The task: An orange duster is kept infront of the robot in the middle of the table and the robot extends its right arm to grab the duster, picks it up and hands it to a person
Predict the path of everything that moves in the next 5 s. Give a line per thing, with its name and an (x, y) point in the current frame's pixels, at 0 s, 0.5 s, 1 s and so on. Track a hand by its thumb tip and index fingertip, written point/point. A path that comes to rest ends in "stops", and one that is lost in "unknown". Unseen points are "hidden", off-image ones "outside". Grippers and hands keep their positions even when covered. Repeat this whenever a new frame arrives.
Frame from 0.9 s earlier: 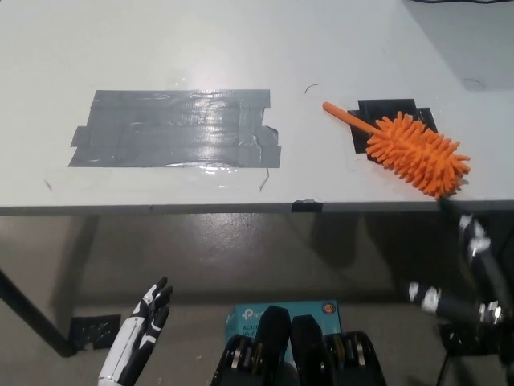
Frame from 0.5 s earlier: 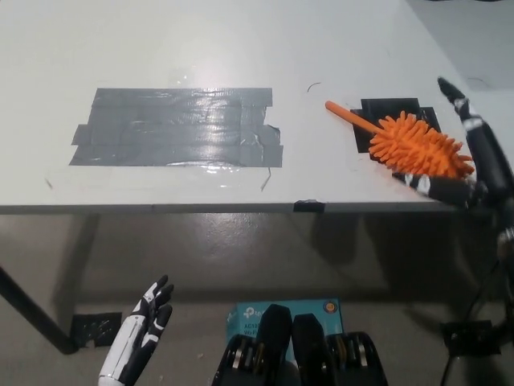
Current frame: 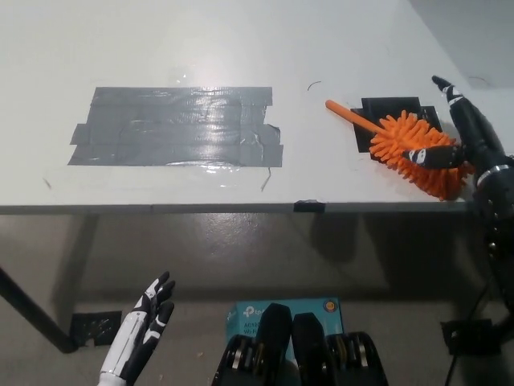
orange duster: (408, 150) (408, 150) (405, 147) (406, 143) (413, 144) (398, 144) (364, 145) (342, 153) (330, 156) (327, 147) (334, 139)
left robot hand: (171, 303)/(168, 273) (176, 299)/(169, 267) (181, 298)/(171, 264) (185, 291)/(173, 257) (183, 291)/(173, 257) (181, 291)/(173, 258) (181, 291)/(173, 259) (181, 291)/(173, 259) (180, 286)/(173, 254) (179, 279)/(172, 248) (179, 276)/(172, 244)
right robot hand: (403, 154)/(433, 76) (403, 172)/(432, 101) (399, 169)/(420, 108) (406, 156)/(424, 118) (412, 147)/(433, 121) (398, 141)/(422, 127) (366, 140)/(390, 137) (346, 148)/(363, 150) (334, 150)/(346, 152) (335, 141)/(343, 144) (342, 134)/(350, 137)
human hand: outside outside outside outside outside outside outside outside outside (331, 80)/(306, 84) (325, 88)/(304, 102)

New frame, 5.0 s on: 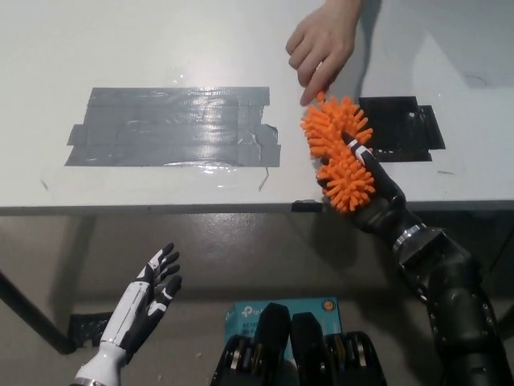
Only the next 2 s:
orange duster: (335, 138) (335, 115) hidden hidden hidden
left robot hand: (179, 276)/(172, 244) (178, 274)/(171, 242) (178, 272)/(171, 238) (179, 268)/(171, 235) (180, 265)/(171, 231)
right robot hand: (343, 133)/(350, 137) (341, 112)/(335, 99) (351, 107)/(327, 90) (412, 157)/(382, 111) (456, 252)/(425, 182)
human hand: (324, 89)/(304, 104) (325, 67)/(308, 78) outside outside outside

